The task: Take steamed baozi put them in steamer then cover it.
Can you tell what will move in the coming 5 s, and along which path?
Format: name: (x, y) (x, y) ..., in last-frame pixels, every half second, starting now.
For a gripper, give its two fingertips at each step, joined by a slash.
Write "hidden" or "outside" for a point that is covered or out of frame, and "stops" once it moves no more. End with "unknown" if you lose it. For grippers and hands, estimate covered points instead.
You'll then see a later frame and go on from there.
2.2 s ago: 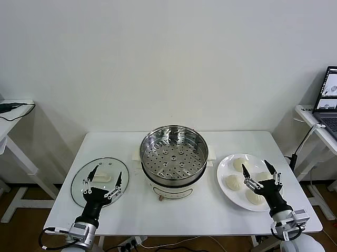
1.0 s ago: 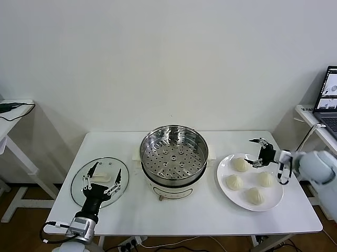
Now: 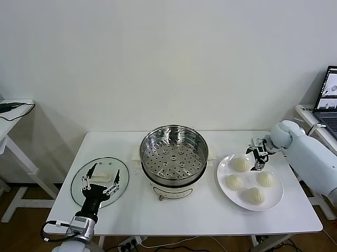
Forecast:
white baozi: (241, 164) (241, 164) (240, 164) (240, 163) (241, 150) (220, 127) (191, 128) (177, 136) (174, 142) stops
robot's right gripper: (249, 155)/(253, 171) (245, 157)/(250, 173) (243, 158)/(247, 173) (243, 158)/(247, 171) (240, 138)/(248, 152) (209, 120)/(224, 129) (180, 127)/(196, 129) (170, 138)/(185, 138) (170, 142)/(185, 143) (170, 136)/(188, 139) (207, 120)/(224, 133)

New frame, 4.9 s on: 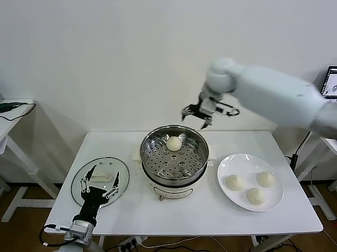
white baozi: (234, 182) (234, 182) (234, 182) (234, 182) (234, 182) (234, 182) (235, 181) (235, 172) (217, 154) (192, 146) (167, 148)
robot's left gripper: (94, 166)/(118, 173) (97, 166)/(120, 174) (99, 168)/(122, 175) (99, 169)/(122, 177) (99, 170)/(122, 178) (99, 170)/(122, 178) (99, 170)/(122, 178) (103, 170)/(125, 177) (100, 169)/(123, 177) (96, 166)/(120, 174) (94, 167)/(117, 175)
robot's right gripper: (197, 120)/(215, 131) (236, 143)/(247, 161) (244, 166)/(251, 184) (240, 171)/(246, 189) (235, 173)/(240, 191) (235, 175)/(240, 191) (236, 176)/(240, 190) (242, 162)/(246, 177) (221, 141)/(224, 158) (188, 138)/(192, 154) (167, 142)/(170, 157)

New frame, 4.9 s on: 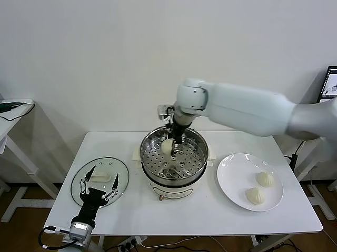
white baozi: (169, 146) (159, 152) (157, 155) stops
white baozi: (255, 196) (255, 196) (255, 196) (255, 196) (255, 196) (255, 196) (255, 196) (255, 196) (256, 191) (249, 165) (226, 137)
robot's right gripper: (170, 141)/(173, 156) (161, 146)/(163, 161) (161, 142)/(164, 159) (204, 132)/(209, 151) (257, 162)/(265, 182) (266, 181)/(276, 201) (257, 186)/(267, 205) (253, 188)/(262, 206) (254, 188)/(261, 203) (249, 156)/(257, 172) (219, 129)/(232, 142)

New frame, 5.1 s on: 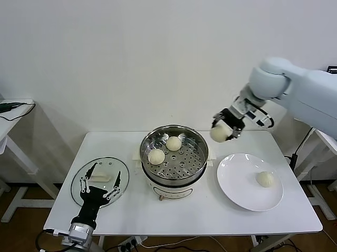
white baozi: (220, 133) (191, 141) (177, 158) (176, 163) (174, 167) (173, 170) stops
robot's right gripper: (212, 128)/(227, 141) (184, 140)/(201, 146) (171, 157)/(189, 159) (169, 168)/(186, 169) (165, 168)/(186, 170) (176, 149)/(197, 155) (236, 141)/(252, 158) (268, 156)/(278, 174) (270, 166)/(279, 183) (267, 171)/(274, 188) (265, 171)/(272, 189)

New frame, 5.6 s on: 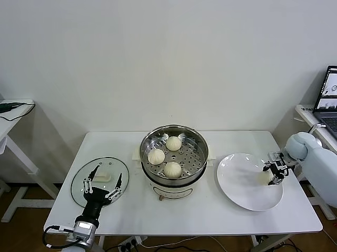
white baozi: (265, 177) (266, 161) (242, 150) (214, 145) (196, 147) (191, 152) (190, 156) stops
robot's left gripper: (97, 167)/(121, 174) (98, 165)/(121, 173) (96, 163)/(120, 171) (92, 161)/(116, 169) (88, 162)/(112, 169) (87, 162)/(111, 169) (87, 162)/(111, 169) (87, 162)/(112, 170) (88, 159)/(112, 166) stops
robot's right gripper: (266, 173)/(272, 186) (268, 156)/(272, 170) (244, 141)/(250, 157) (213, 139)/(218, 154) (196, 142)/(200, 155) (192, 147)/(196, 160) (192, 149)/(196, 164) (196, 135)/(200, 152) (210, 117)/(209, 136) (231, 96)/(216, 111) (252, 118)/(230, 124)

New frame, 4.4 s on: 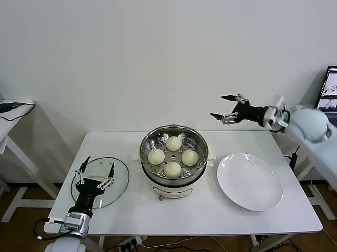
glass lid with white handle: (100, 183) (100, 183) (100, 183) (100, 183) (100, 183) (100, 183) (100, 183) (99, 182) (93, 178) (87, 168) (90, 160)
robot's left gripper: (88, 158)/(113, 164) (90, 158)/(114, 164) (89, 161)/(111, 169) (91, 172)/(103, 183) (95, 173)/(101, 184) (96, 167)/(101, 177) (98, 162)/(103, 172) (100, 164)/(102, 169) (98, 164)/(98, 165) (79, 150)/(80, 152) (99, 136)/(101, 138)
robot's right gripper: (226, 98)/(214, 115) (249, 111)/(228, 118) (260, 145)/(238, 145) (260, 159)/(239, 156) (260, 163)/(239, 160) (261, 165)/(240, 162) (260, 167)/(239, 164) (259, 168)/(238, 165) (258, 167)/(237, 164) (259, 165)/(238, 162) (262, 166)/(241, 162)

